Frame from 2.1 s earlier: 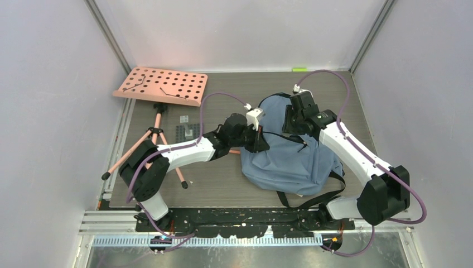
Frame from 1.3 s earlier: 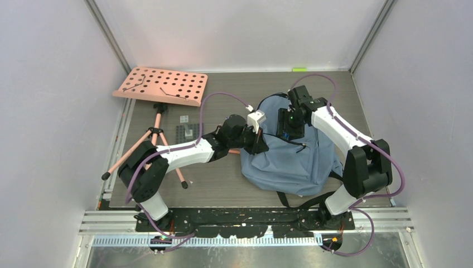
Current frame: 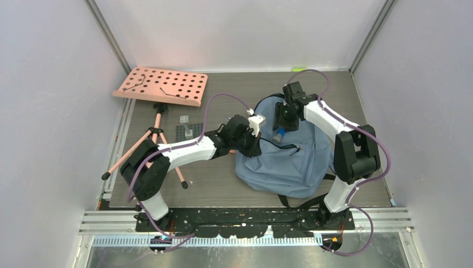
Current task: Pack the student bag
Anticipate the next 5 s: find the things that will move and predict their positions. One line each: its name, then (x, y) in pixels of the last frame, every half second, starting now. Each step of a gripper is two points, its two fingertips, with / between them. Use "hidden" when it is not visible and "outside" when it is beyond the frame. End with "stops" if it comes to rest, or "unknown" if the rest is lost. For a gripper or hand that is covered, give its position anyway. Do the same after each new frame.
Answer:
small blue and grey tube: (279, 134) (277, 141) (276, 145) hidden hidden hidden hidden hidden hidden hidden hidden
robot's left gripper: (261, 153)/(261, 153) (260, 152)/(261, 153) (260, 152)/(261, 152) (261, 152)/(261, 152) (248, 139)/(261, 147) (222, 133)/(238, 140) (221, 140)/(236, 146) (221, 143)/(235, 148) (218, 146)/(229, 154) (220, 145)/(228, 153) (221, 149)/(228, 157)
robot's right gripper: (274, 130)/(284, 131) (276, 138)/(276, 138) (274, 144)/(274, 144) (274, 148)/(274, 148) (282, 128)/(293, 130) (272, 138)/(286, 136) (266, 138)/(280, 134) (276, 138)/(276, 138) (292, 129)/(292, 129) stops

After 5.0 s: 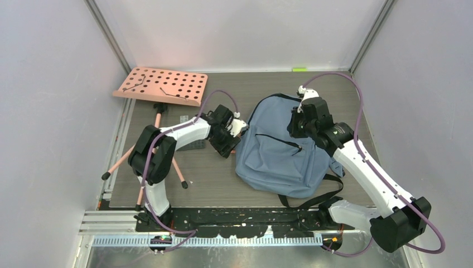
orange pen: (231, 152) (227, 155) (224, 157) (231, 152) (242, 145) (245, 144) (260, 134) (283, 117) (280, 120) (276, 126) (276, 133)
robot's left gripper: (221, 149)/(228, 157) (225, 154)/(227, 157) (216, 171)/(219, 172) (229, 157)/(231, 158) (240, 154)/(242, 155) (244, 154)/(246, 155) (239, 153)/(251, 156) (237, 160)/(251, 159) (238, 162)/(251, 162) (236, 165)/(249, 164) (238, 167)/(250, 166)
robot's right gripper: (288, 128)/(289, 128) (288, 129)/(289, 129) (285, 129)/(288, 129) (261, 132)/(269, 133) (243, 137)/(253, 139) (243, 138)/(245, 138) (260, 120)/(261, 121) (282, 111)/(283, 111) (277, 117)/(278, 117) (272, 118)/(274, 118) (273, 131)/(274, 132)

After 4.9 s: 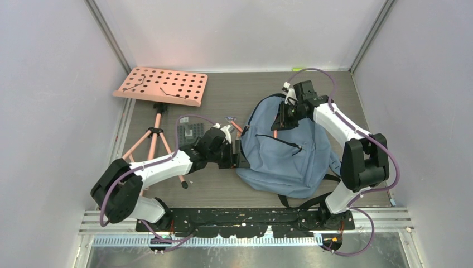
robot's left gripper: (237, 166)/(250, 165) (242, 167)/(248, 167) (243, 168)/(248, 168) (242, 168)/(248, 168) (242, 168)/(247, 168) (241, 168)/(247, 168) (241, 169)/(247, 169) (229, 154)/(245, 156) (224, 129)/(238, 128) (227, 125)/(238, 124) (226, 121)/(238, 121)
robot's right gripper: (273, 129)/(274, 130) (272, 138)/(274, 138) (269, 146)/(275, 146) (269, 131)/(281, 130) (271, 127)/(273, 127) (270, 141)/(270, 141) (268, 145)/(274, 145) (271, 129)/(287, 127) (281, 126)/(299, 126) (282, 129)/(299, 129) (282, 132)/(299, 132)

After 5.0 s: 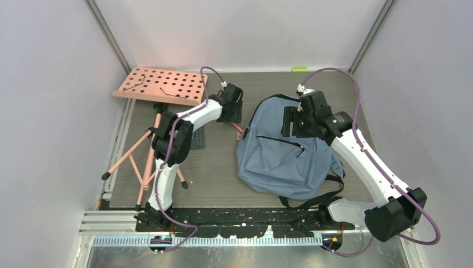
robot's left gripper: (225, 121)/(237, 122) (225, 120)/(233, 120) (227, 122)/(230, 122) (224, 123)/(236, 123) (200, 102)/(218, 100) (187, 109)/(206, 108) (184, 113)/(203, 112) (184, 113)/(202, 112) (186, 115)/(203, 113) (188, 116)/(204, 113) (190, 117)/(206, 114)
robot's right gripper: (282, 133)/(299, 133) (281, 133)/(298, 133) (280, 134)/(296, 134) (270, 128)/(286, 127) (244, 115)/(257, 110) (225, 122)/(234, 114) (227, 120)/(234, 113) (226, 120)/(231, 115) (231, 131)/(236, 127) (232, 123)/(238, 119) (273, 127)/(281, 124)

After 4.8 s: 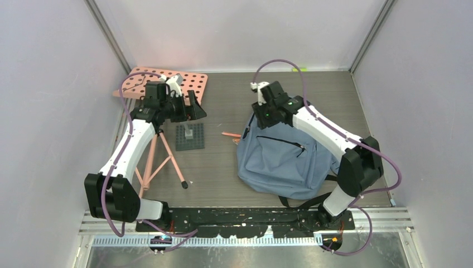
robot's left gripper: (190, 116)/(206, 114) (192, 117)/(207, 114) (193, 116)/(208, 114) (211, 120)/(225, 124) (258, 127)/(266, 140) (270, 129)/(274, 141) (272, 143)/(272, 145) (269, 146)/(269, 146) stops
robot's right gripper: (260, 125)/(268, 122) (277, 141)/(284, 139) (277, 147)/(285, 145) (278, 146)/(286, 145) (296, 138)/(304, 139) (299, 139)/(308, 140) (297, 141)/(306, 142) (290, 141)/(298, 143) (280, 132)/(288, 133) (268, 146)/(275, 146) (266, 150)/(277, 149)

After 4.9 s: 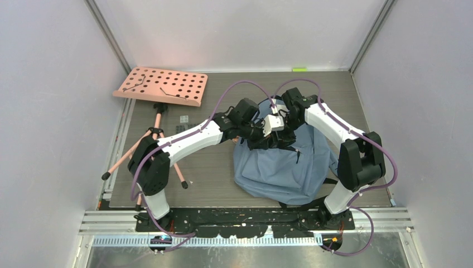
orange pen: hidden hidden hidden hidden hidden (234, 135) (234, 135) (234, 135) (233, 134) (237, 129) (254, 120)
small orange stationery item: (236, 139) (236, 139) (236, 139) (235, 139) (235, 139) (235, 139) (235, 139) (235, 139) (231, 144) (228, 149) (228, 149)
robot's left gripper: (268, 146)/(268, 147) (267, 145)/(267, 146) (266, 145)/(267, 145) (266, 147)/(266, 147) (259, 134)/(265, 149) (224, 112)/(239, 123) (187, 109)/(207, 112) (183, 110)/(204, 113) (183, 110)/(204, 112) (183, 110)/(204, 112) (192, 114)/(211, 117)
robot's right gripper: (266, 150)/(276, 150) (268, 144)/(282, 144) (267, 144)/(271, 144) (265, 152)/(270, 151) (274, 129)/(290, 129) (267, 125)/(282, 121) (226, 133)/(236, 124) (230, 137)/(237, 130) (231, 136)/(234, 133) (228, 129)/(228, 129) (227, 105)/(228, 105)

